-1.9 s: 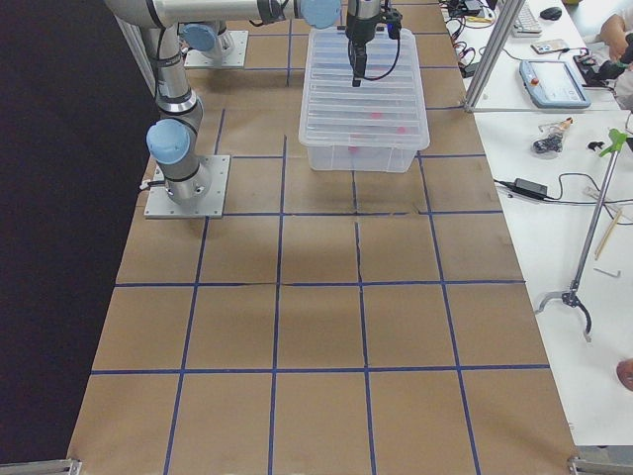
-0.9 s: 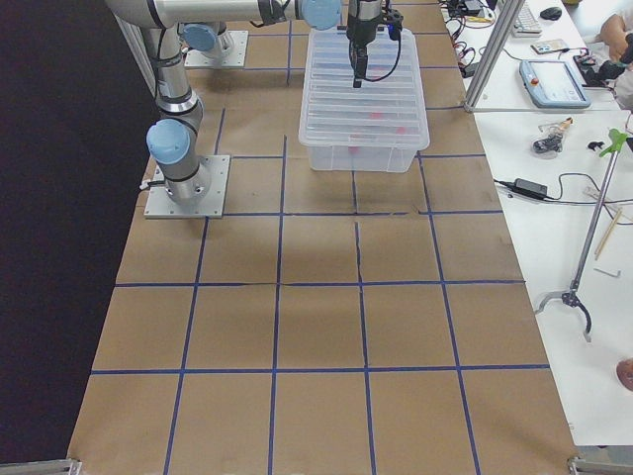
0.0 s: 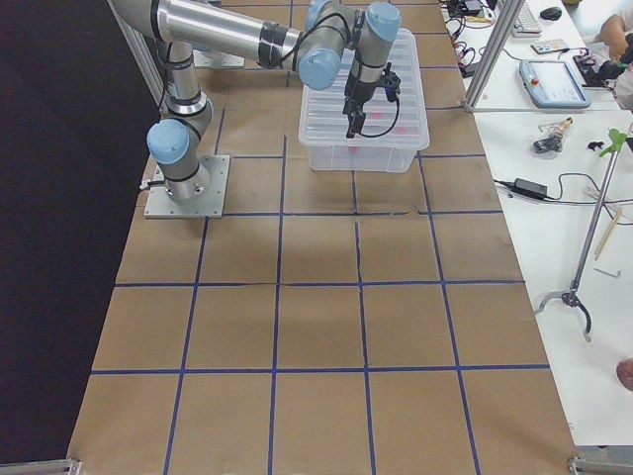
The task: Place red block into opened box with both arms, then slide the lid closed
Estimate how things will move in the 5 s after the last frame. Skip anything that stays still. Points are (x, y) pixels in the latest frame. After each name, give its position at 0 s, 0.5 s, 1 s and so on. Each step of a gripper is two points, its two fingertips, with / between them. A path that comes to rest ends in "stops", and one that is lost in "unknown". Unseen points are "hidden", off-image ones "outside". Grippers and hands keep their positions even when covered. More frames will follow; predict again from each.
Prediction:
clear ribbed plastic lid: (364, 88) (364, 88) (365, 96) (365, 105) (364, 117) (365, 124) (366, 130) stops
right gripper: (350, 138)/(351, 131) (348, 164)/(349, 156) (349, 175)/(350, 167) (349, 187)/(350, 180) (346, 201)/(347, 193) (345, 209)/(346, 201) (344, 210)/(345, 202) (342, 185)/(343, 177) (344, 154)/(345, 146) (347, 122)/(348, 115) (350, 90)/(351, 83)
left gripper: outside outside outside outside outside outside (337, 18)/(358, 18) (347, 35)/(357, 35) stops

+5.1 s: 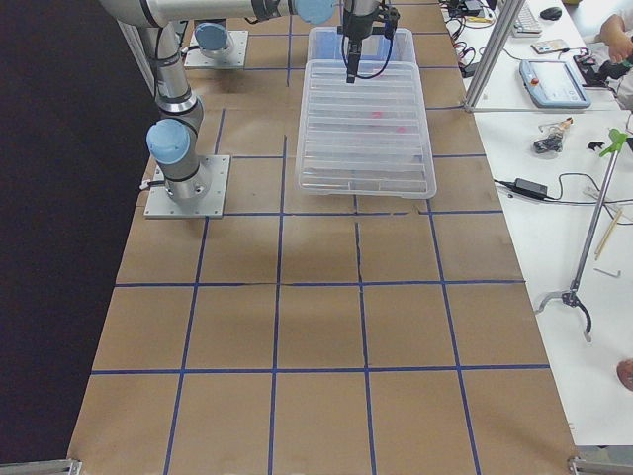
right gripper: (350, 83)/(351, 77) (351, 84)/(352, 78) (351, 84)/(352, 78) (351, 84)/(352, 78) (351, 84)/(352, 78) (352, 87)/(353, 81) (352, 90)/(353, 84) (351, 135)/(351, 128) (349, 186)/(350, 178) (347, 228)/(348, 219) (344, 226)/(345, 218)
left gripper: (349, 36)/(357, 36) (350, 44)/(358, 44) (349, 52)/(359, 52) (348, 60)/(361, 60) (346, 68)/(363, 68) (346, 57)/(363, 57) (346, 45)/(364, 45) outside outside outside outside

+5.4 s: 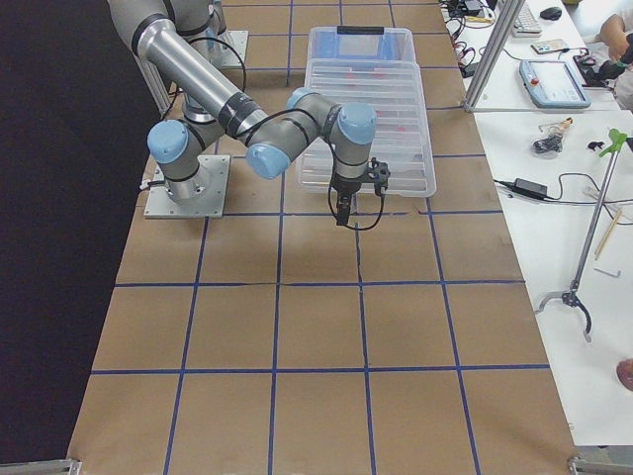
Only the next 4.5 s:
clear ribbed plastic lid: (366, 128) (365, 121) (364, 115) (364, 107) (364, 99) (364, 90) stops
right gripper: (341, 225)/(342, 217) (341, 216)/(342, 208) (340, 208)/(341, 200) (341, 197)/(342, 189) (343, 184)/(344, 176) (345, 172)/(346, 164) (349, 155)/(350, 148) (354, 135)/(355, 128) (349, 104)/(350, 98) (346, 88)/(347, 82)

